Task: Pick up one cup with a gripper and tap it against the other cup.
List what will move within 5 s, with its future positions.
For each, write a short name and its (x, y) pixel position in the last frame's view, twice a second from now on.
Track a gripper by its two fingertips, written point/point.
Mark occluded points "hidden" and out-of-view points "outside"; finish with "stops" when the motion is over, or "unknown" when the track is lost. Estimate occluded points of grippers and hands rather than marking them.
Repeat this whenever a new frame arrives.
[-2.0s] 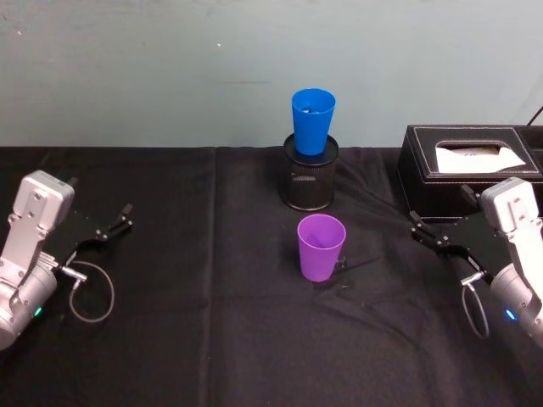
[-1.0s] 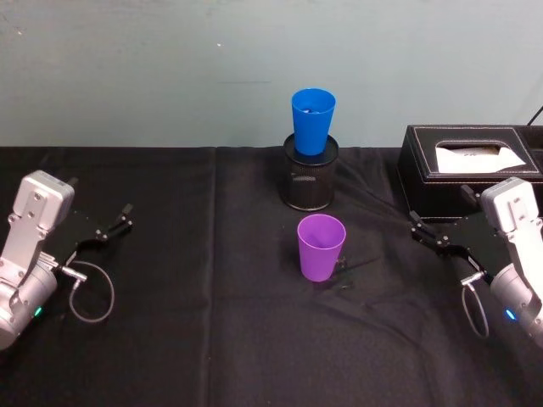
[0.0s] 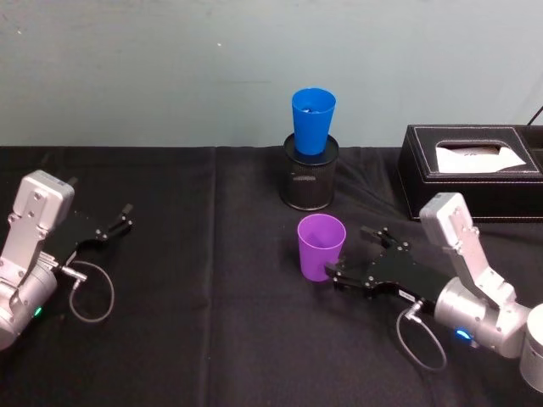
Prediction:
purple plastic cup: (321, 247) (321, 247) (319, 246) (316, 240) (323, 198) stops
robot's right gripper: (328, 268)/(363, 233) (304, 263)/(338, 230) (293, 252)/(325, 223) (293, 240)/(318, 217) (298, 198)/(326, 175) stops

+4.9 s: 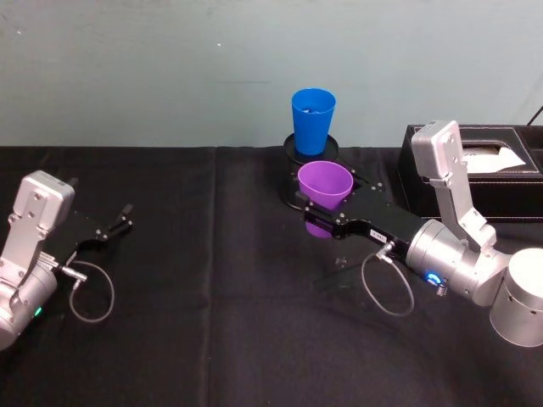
purple plastic cup: (324, 198) (324, 198) (324, 198) (324, 198) (324, 198) (324, 198) (324, 198) (324, 198) (322, 189) (317, 163) (314, 147)
robot's right gripper: (299, 197)/(327, 174) (299, 197)/(327, 174) (299, 197)/(327, 174) (299, 197)/(327, 174) (299, 197)/(327, 174) (299, 197)/(327, 174) (299, 197)/(327, 174) (299, 197)/(327, 174) (295, 190)/(323, 169) (294, 157)/(322, 143) (290, 138)/(317, 127)

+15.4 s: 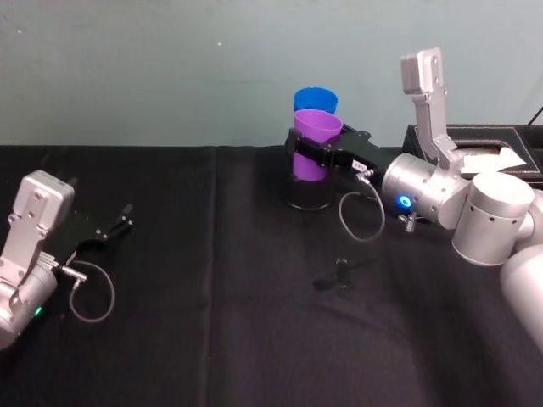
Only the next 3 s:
purple plastic cup: (315, 143) (315, 192) (311, 229) (309, 243) stops
robot's right gripper: (291, 136)/(319, 126) (294, 185)/(323, 166) (286, 235)/(314, 214) (282, 241)/(316, 216) (349, 182)/(395, 164) (401, 194)/(453, 182) (401, 193)/(452, 181)

